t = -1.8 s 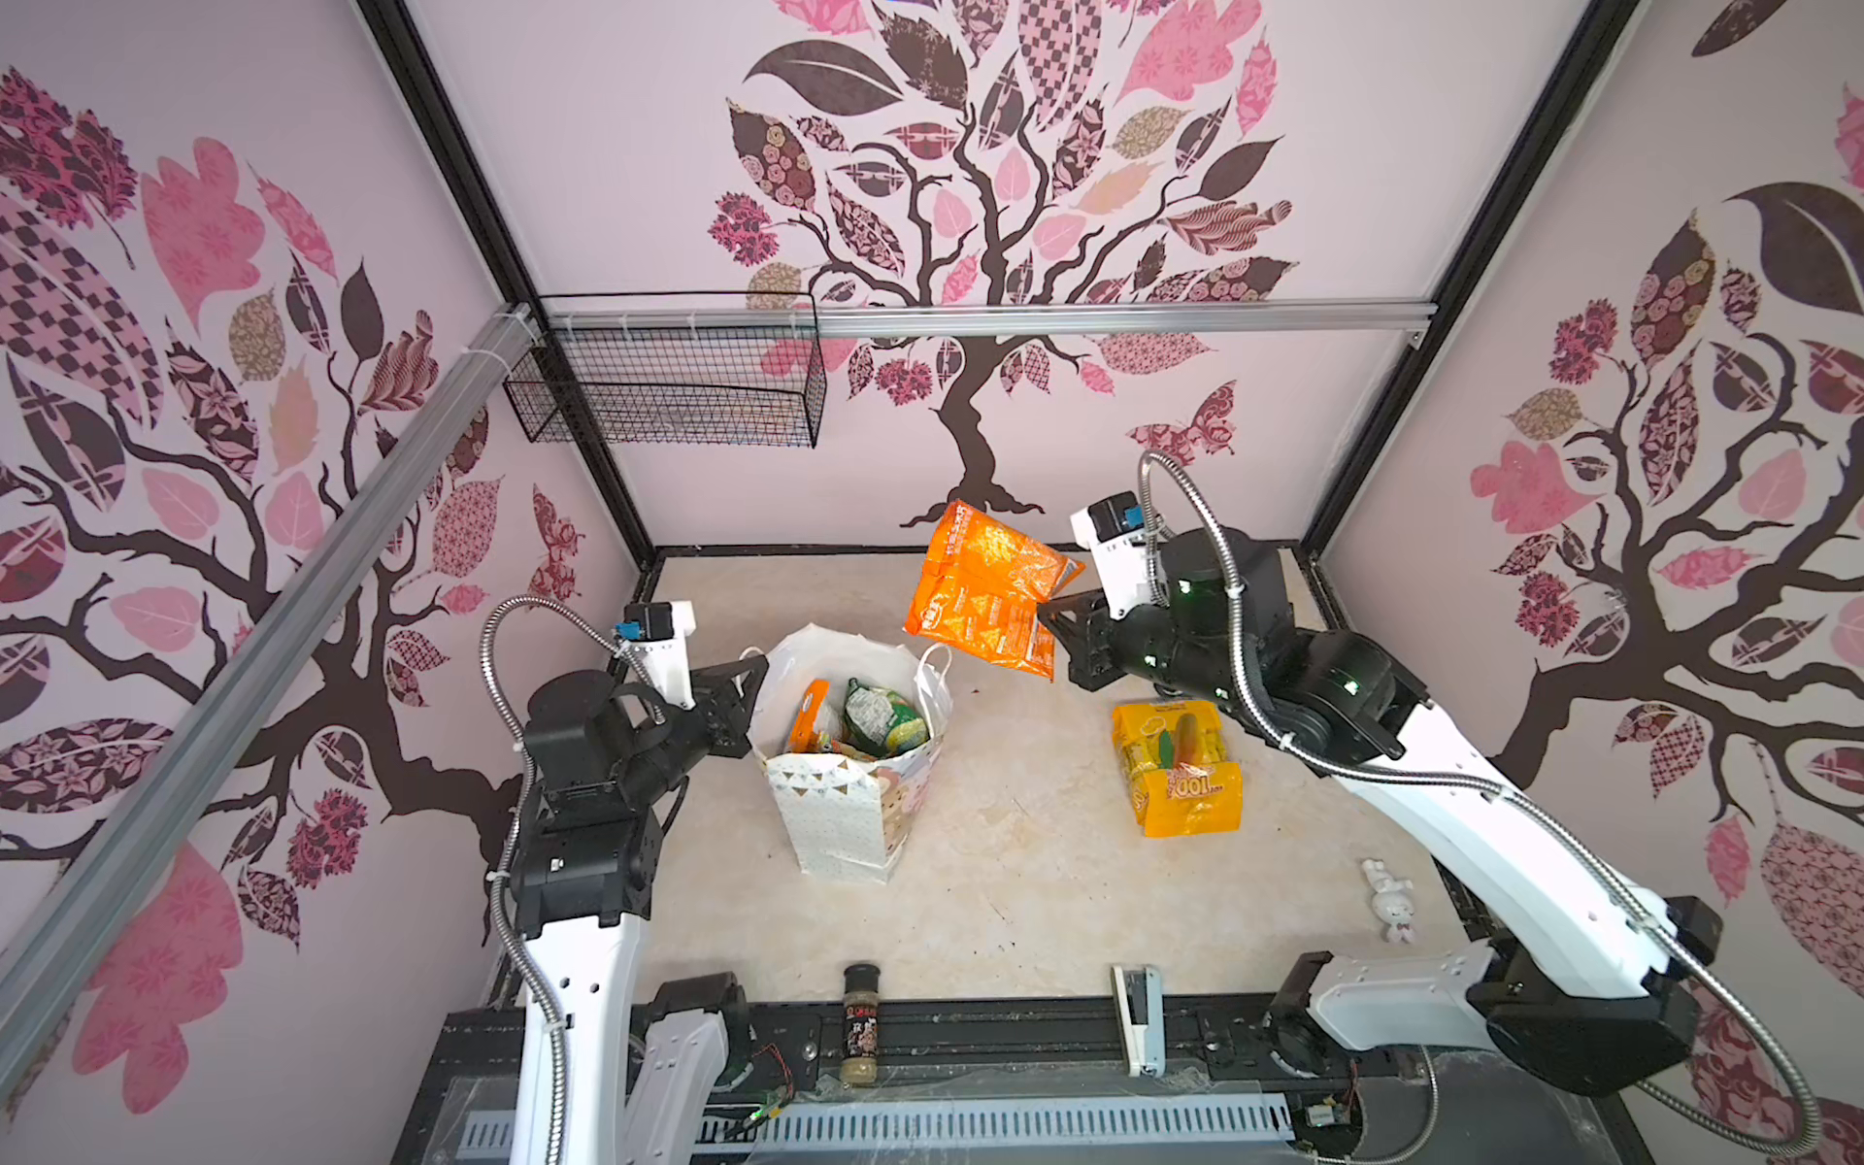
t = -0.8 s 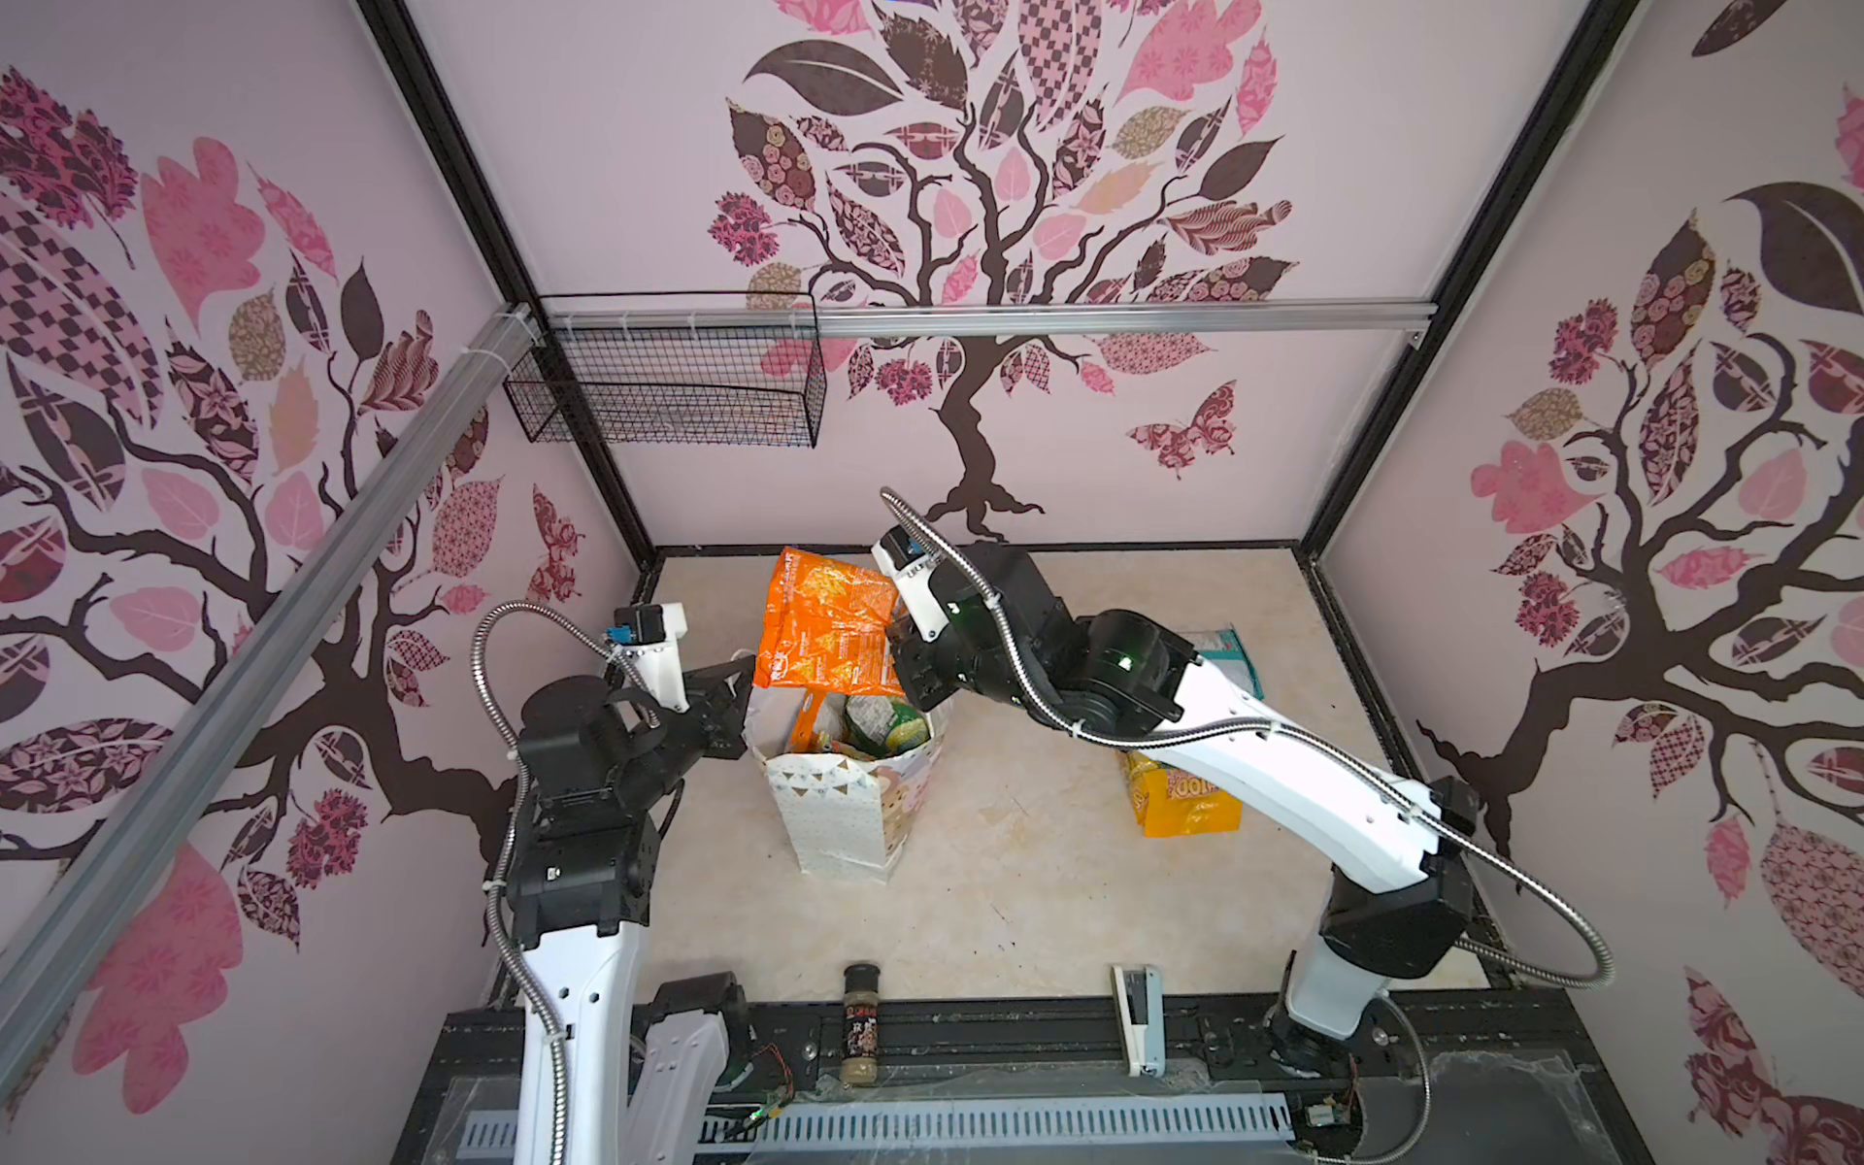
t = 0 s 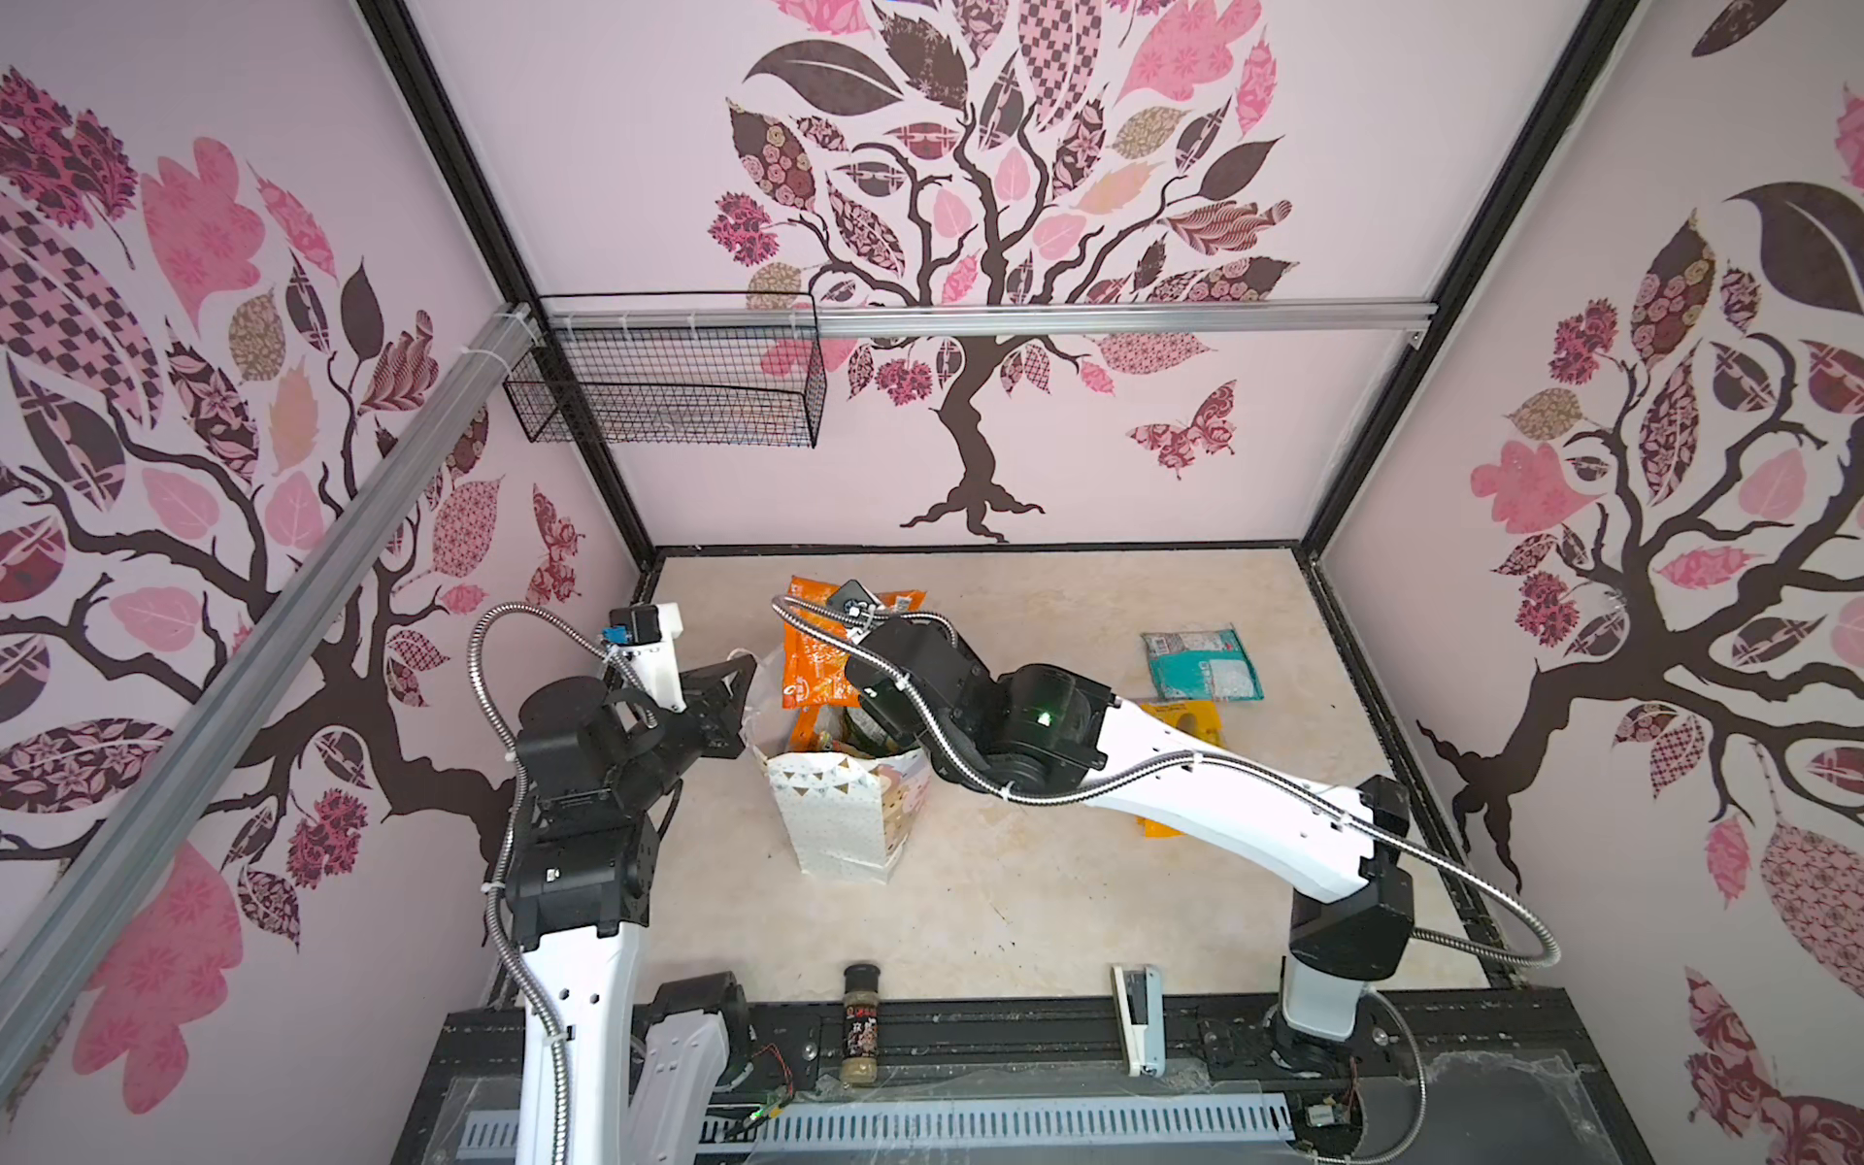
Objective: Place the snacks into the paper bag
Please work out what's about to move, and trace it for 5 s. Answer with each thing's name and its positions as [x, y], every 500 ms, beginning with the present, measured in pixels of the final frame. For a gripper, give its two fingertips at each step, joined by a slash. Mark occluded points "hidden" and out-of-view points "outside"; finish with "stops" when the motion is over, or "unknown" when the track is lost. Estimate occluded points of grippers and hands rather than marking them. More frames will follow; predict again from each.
orange snack packet: [850, 647] [845, 673] [860, 688] [868, 696] hidden [886, 711] [888, 711] [886, 716] [877, 731] stops
left gripper: [754, 658]/[751, 673] [751, 661]/[749, 676] [751, 659]/[749, 674] [752, 659]/[749, 674] [750, 652]/[744, 670] [746, 626]/[738, 655] [817, 663]/[810, 682] [906, 684]/[894, 710] [906, 699]/[891, 719] [900, 694]/[884, 715] [893, 689]/[877, 711]
right gripper: [856, 696]/[859, 708] [836, 719]/[845, 728] [834, 735]/[845, 743] [831, 739]/[849, 751] [849, 730]/[875, 747] [934, 708]/[945, 722] [920, 683]/[931, 698] [931, 680]/[940, 694] [944, 687]/[950, 699] stops

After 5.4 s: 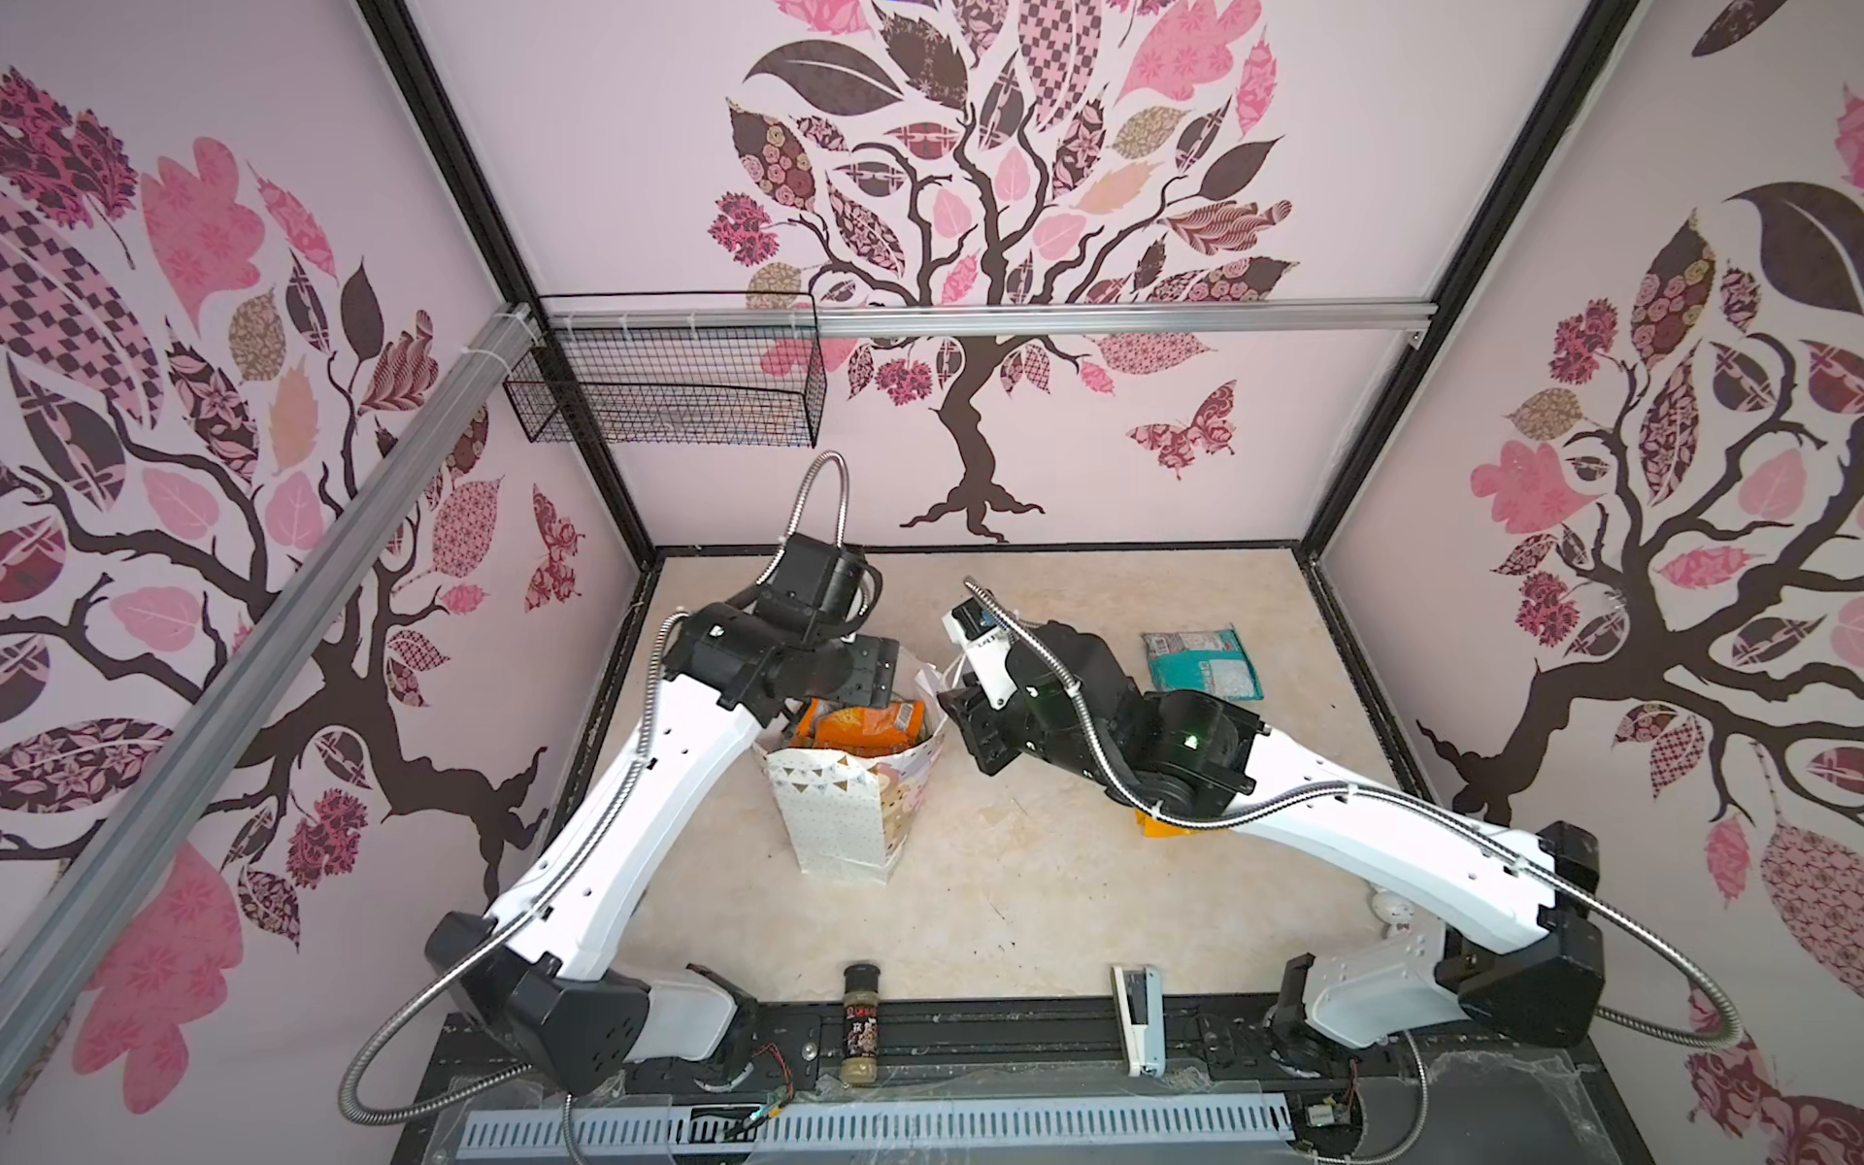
teal snack packet: [1200, 664] [1200, 664] [1200, 664] [1200, 664] [1200, 664] [1198, 664] [1160, 663] [1095, 677] [1074, 698] [1069, 704] [1061, 723]
left gripper: [888, 684]/[871, 708] [848, 669]/[834, 695] [807, 653]/[797, 682] [766, 638]/[760, 670] stops
right gripper: [938, 696]/[947, 708] [1015, 686]/[1021, 703] [1093, 677]/[1096, 698] [1171, 667]/[1171, 693] [1200, 632]/[1194, 652] [1184, 630]/[1180, 648] [1146, 620]/[1141, 637] [1057, 625]/[1053, 642] [1034, 633]/[1033, 652] [1044, 651]/[1044, 670] [1032, 696]/[1035, 715]

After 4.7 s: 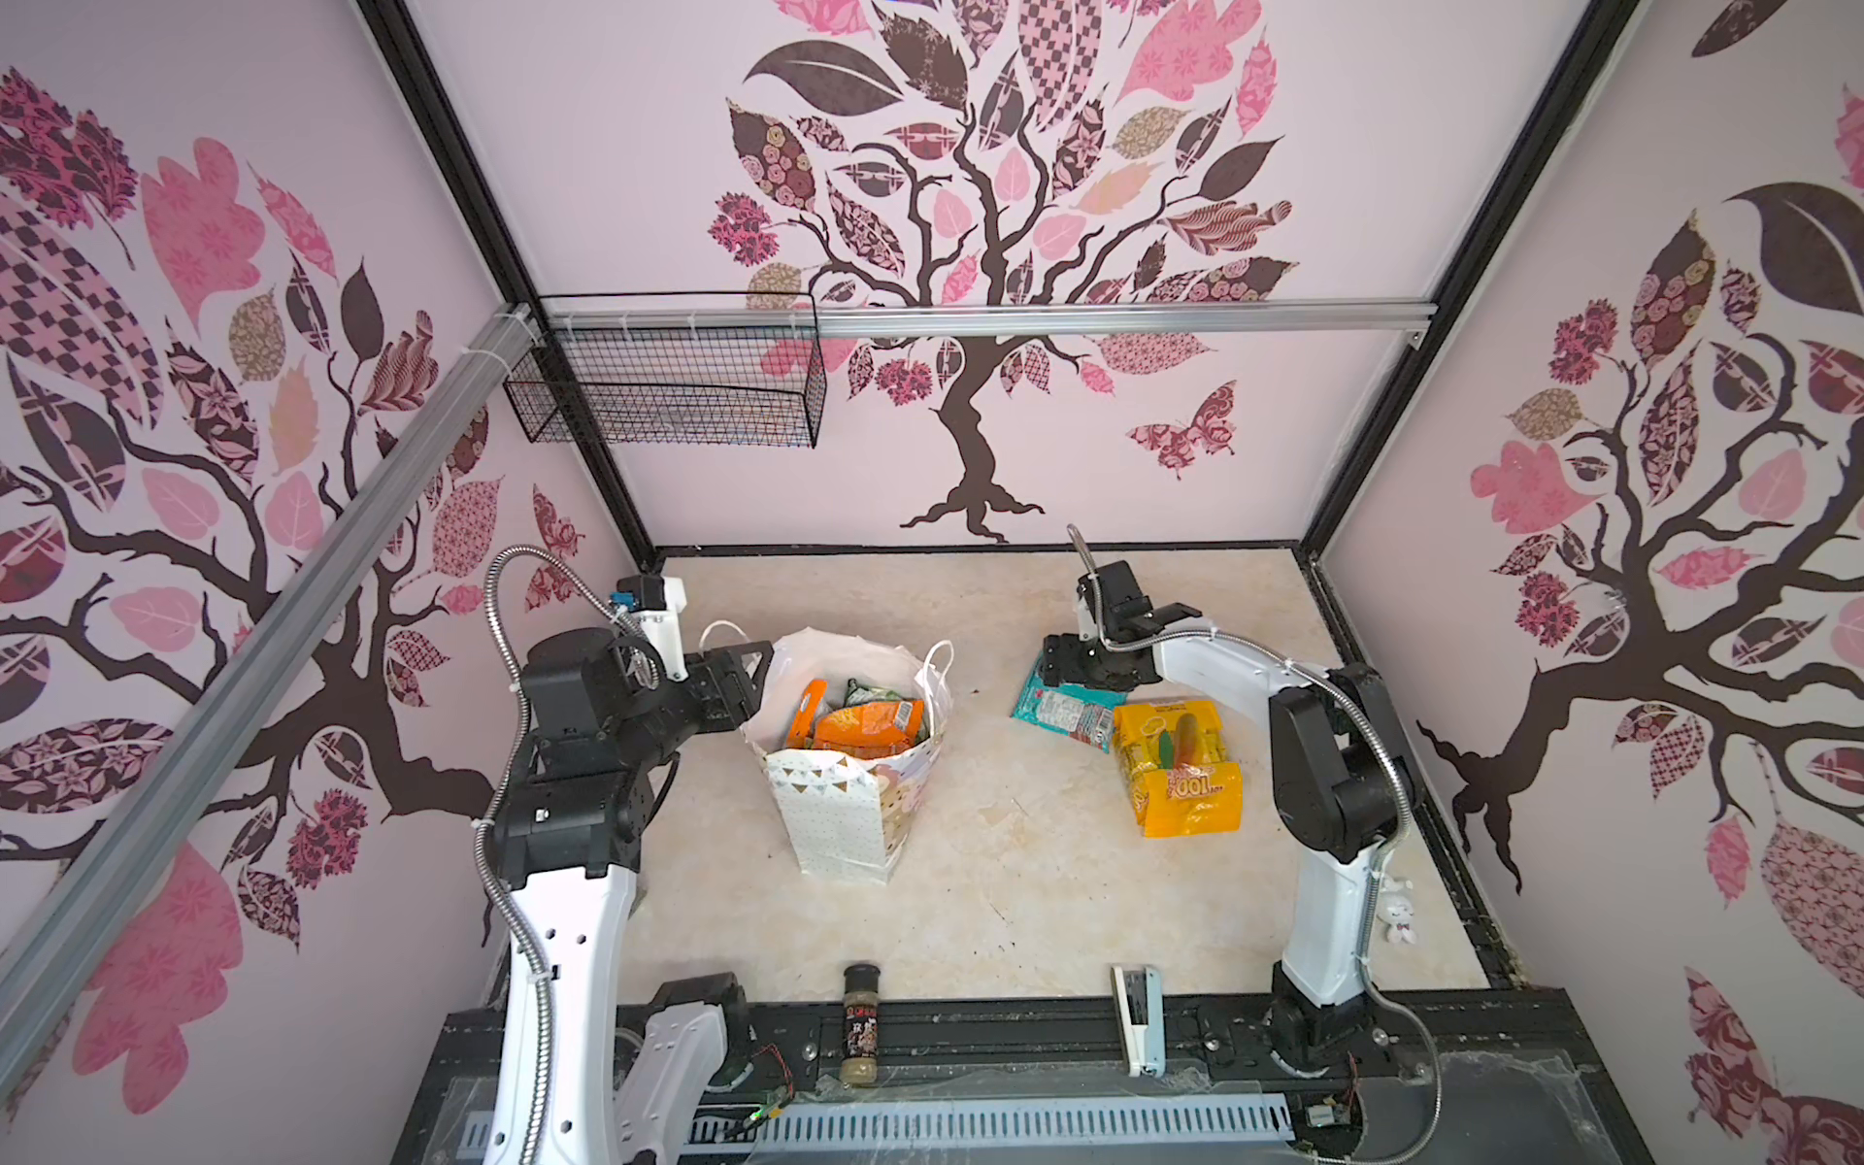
teal snack packet: [1069, 705] [1056, 736] [1051, 762] stops
right gripper: [1046, 664]/[1046, 682] [1024, 717]/[1027, 738] [1029, 752]/[1036, 776] [1072, 785]/[1082, 810] [1086, 824]/[1098, 848] [1075, 818]/[1086, 842] [1072, 810]/[1078, 834] [1088, 810]/[1089, 828] [1092, 805]/[1092, 820] [1095, 783]/[1095, 795] [1088, 759]/[1088, 771]

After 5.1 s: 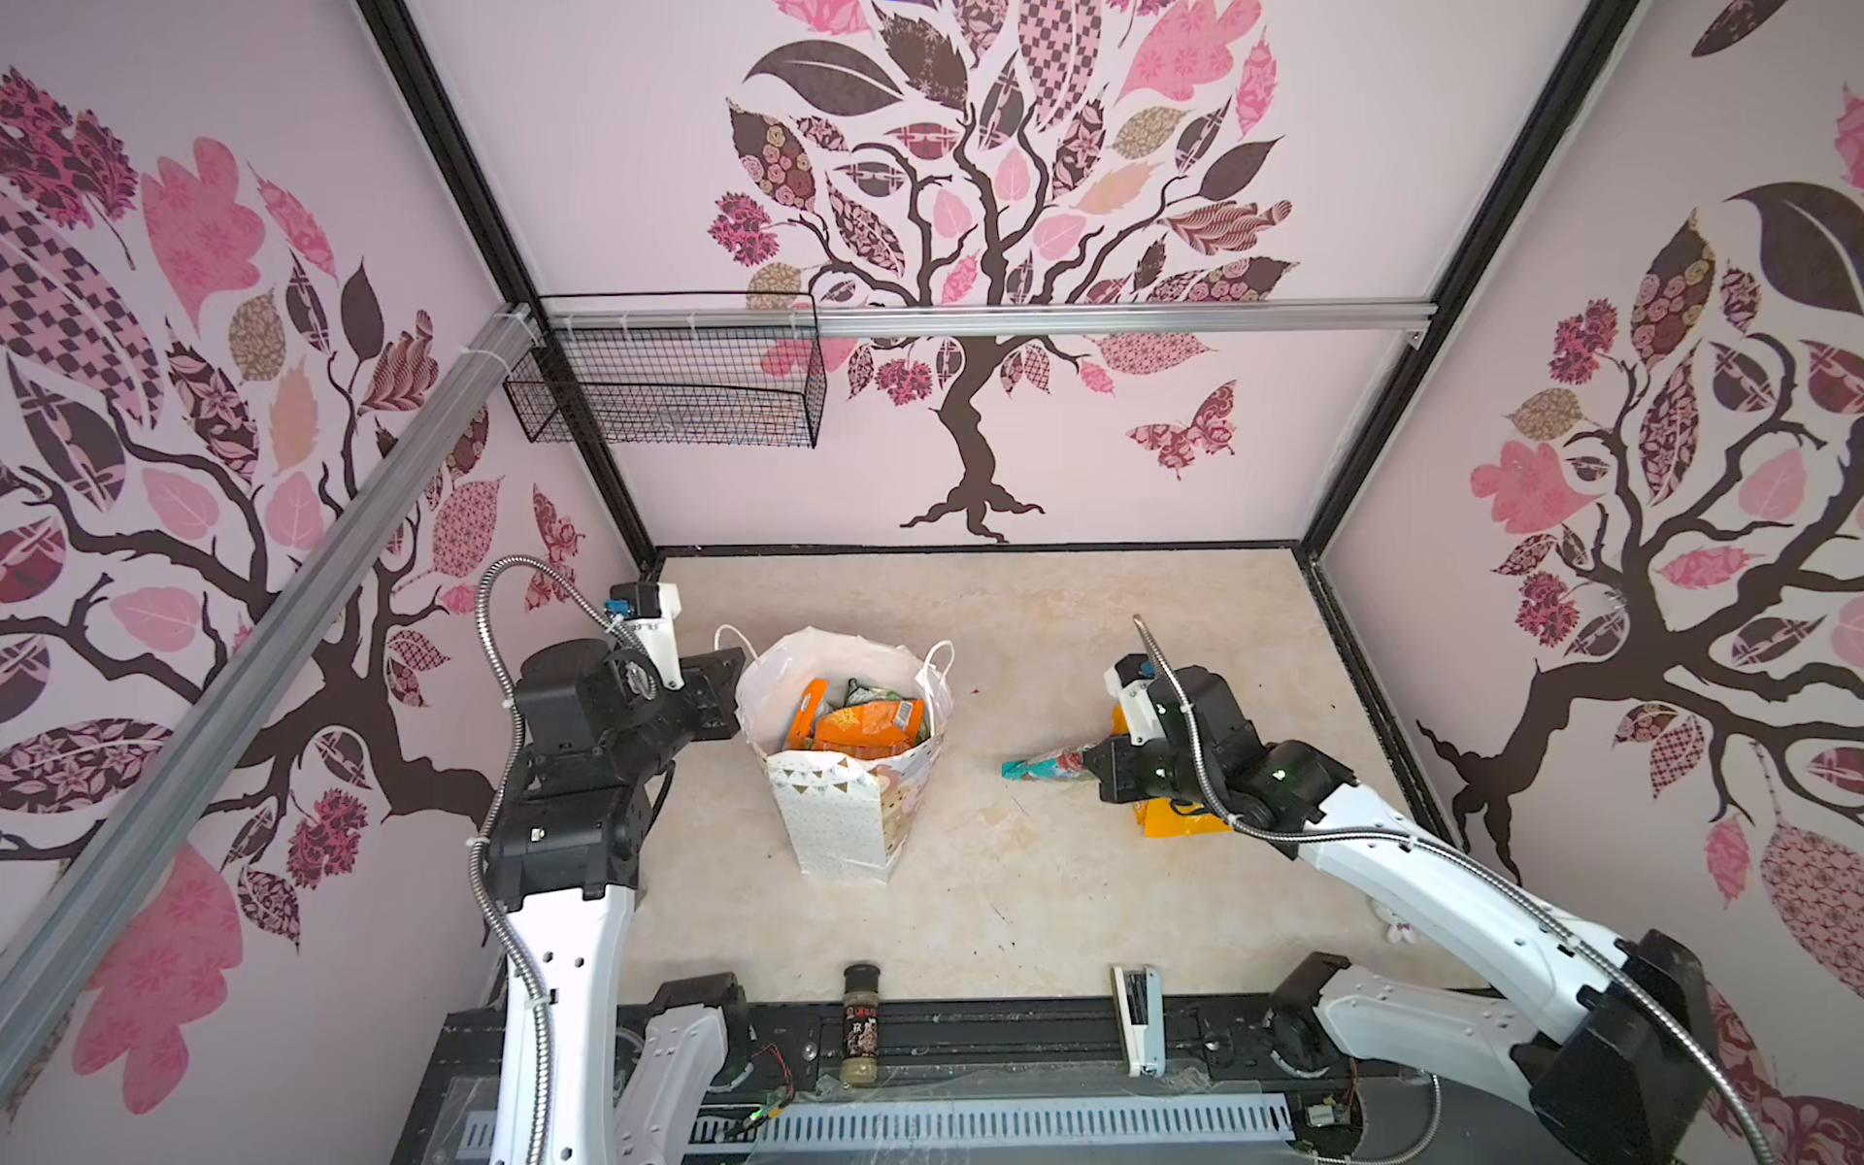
teal snack packet: [1060, 763] [1044, 709] [1032, 651] [994, 613] [937, 590] [864, 617] [812, 698] [815, 686] [813, 683] [819, 690] [830, 703]
right gripper: [1086, 754]/[1086, 766] [1076, 696]/[1078, 706] [1065, 631]/[1068, 640] [1025, 584]/[1028, 593] [967, 552]/[970, 563] [888, 574]/[891, 585] [827, 649]/[831, 658] [827, 643]/[831, 652] [821, 641]/[826, 652] [824, 647]/[833, 661] [834, 658]/[848, 674]

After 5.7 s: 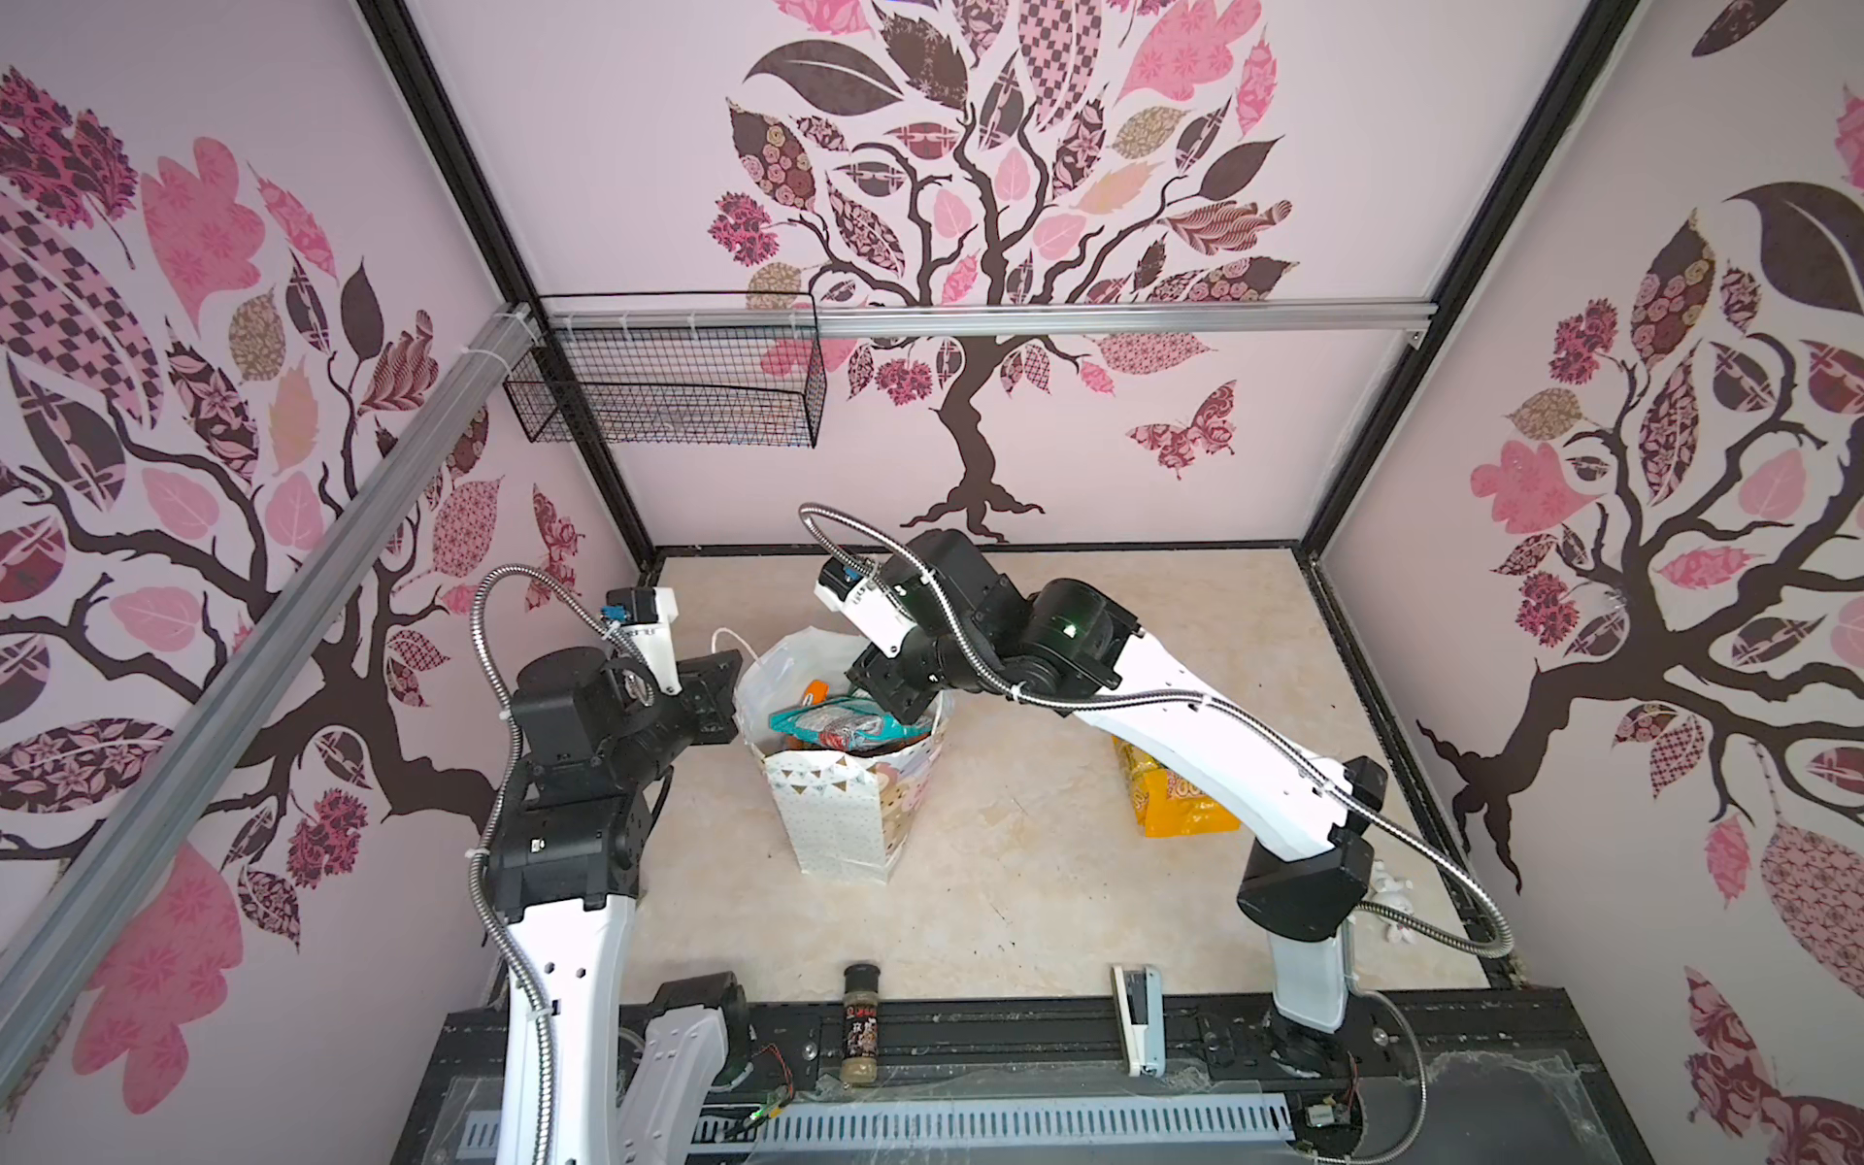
left gripper: [740, 652]/[737, 667] [740, 652]/[737, 667] [734, 649]/[730, 667] [782, 659]/[773, 683] [833, 682]/[817, 701] [856, 708]/[833, 714] [870, 721]/[848, 728] [823, 696]/[814, 727] [746, 654]/[758, 716] [748, 645]/[761, 699] [754, 649]/[756, 693]
right gripper: [848, 673]/[868, 693] [898, 689]/[915, 710] [920, 703]/[935, 721] [913, 690]/[926, 707] [925, 687]/[935, 703] [944, 702]/[950, 714] [941, 702]/[948, 714] [941, 704]/[950, 718] [962, 716]/[979, 736] [1007, 732]/[1029, 758] [1041, 743]/[1070, 775]

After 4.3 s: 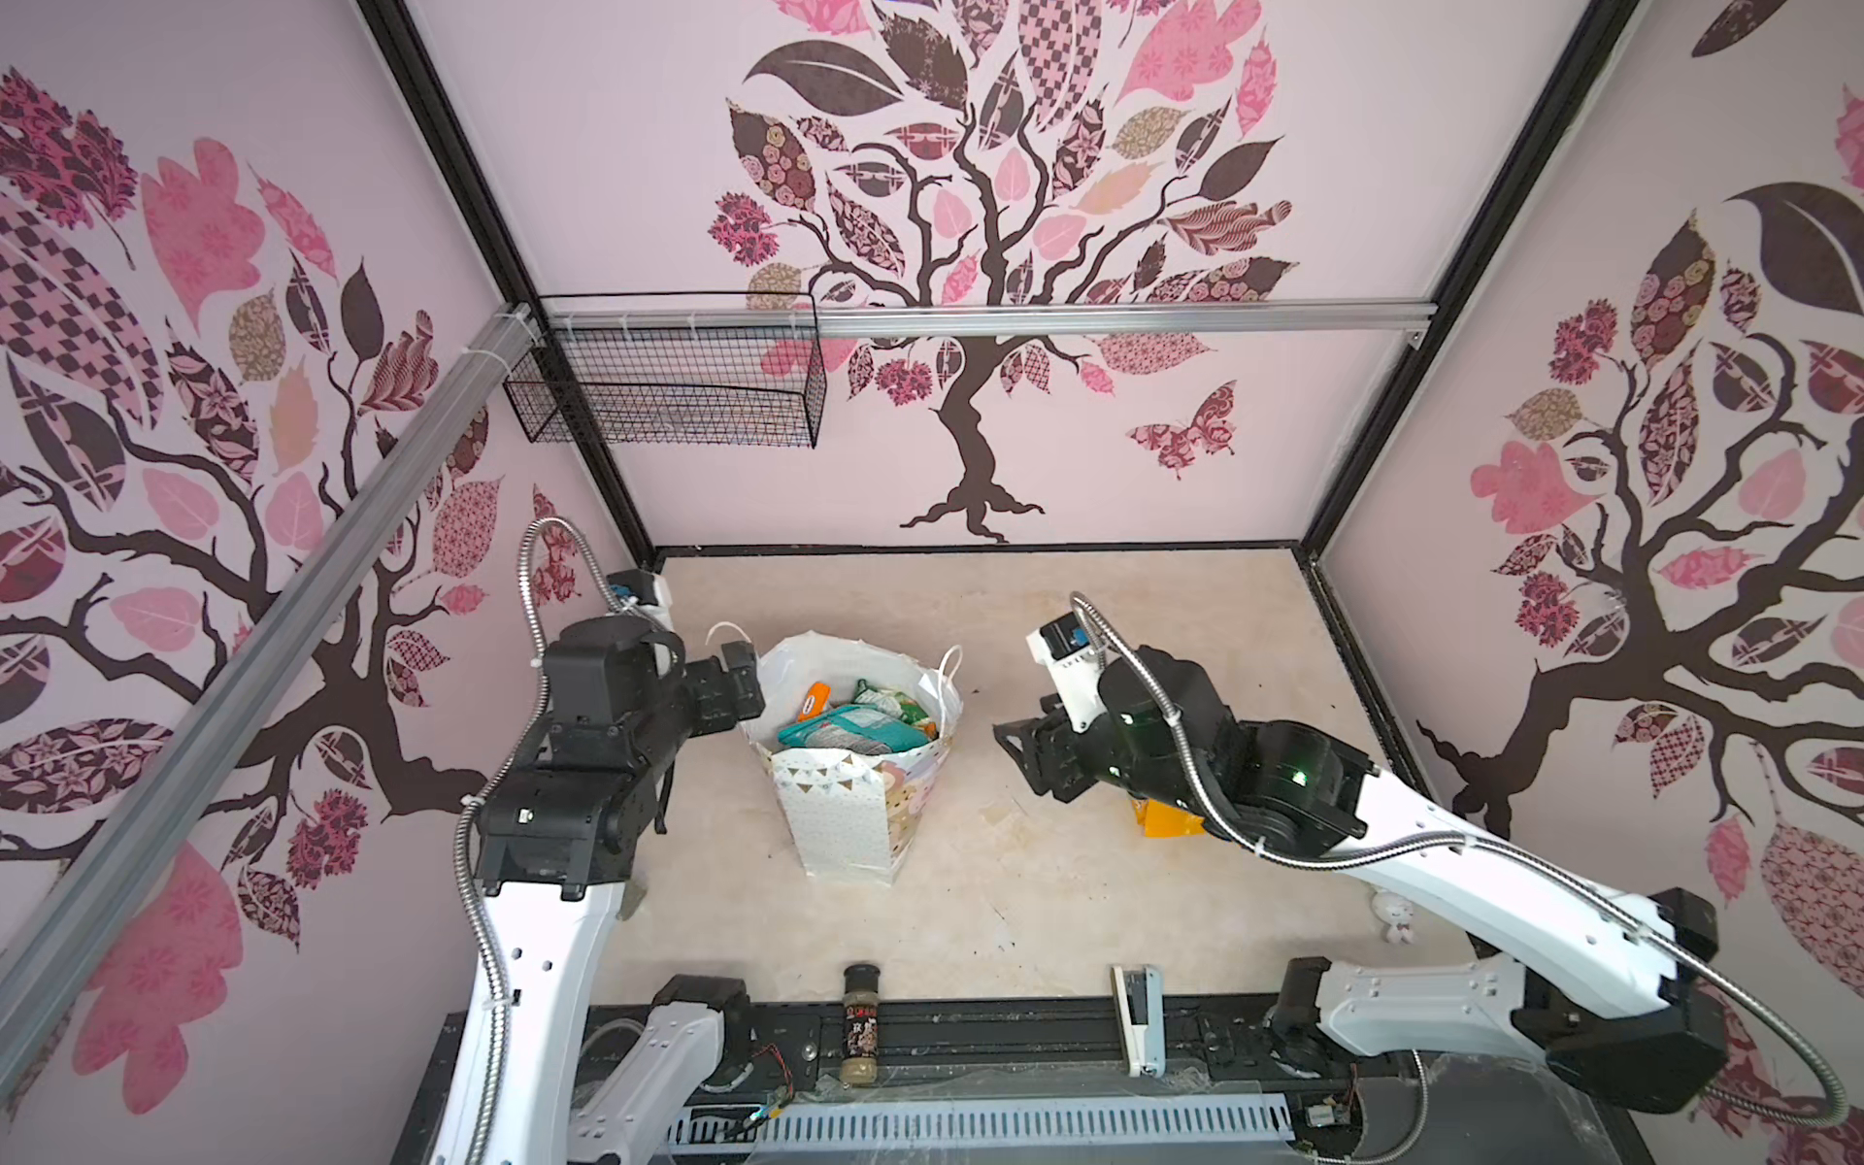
yellow snack packet: [1177, 766] [1177, 766] [1177, 766] [1177, 766] [1176, 765] [1174, 764] [1165, 765] [1150, 769] [1134, 773] [1108, 781] [1089, 786]
right gripper: [993, 728]/[1013, 751] [1027, 739]/[1054, 768] [1061, 750]/[1094, 785] [1073, 752]/[1108, 794] [1069, 753]/[1106, 796] [1065, 756]/[1104, 797] [1071, 754]/[1105, 799] [1084, 748]/[1108, 802] [1094, 747]/[1108, 806] [1091, 767]/[1099, 817] [1081, 778]/[1086, 824]

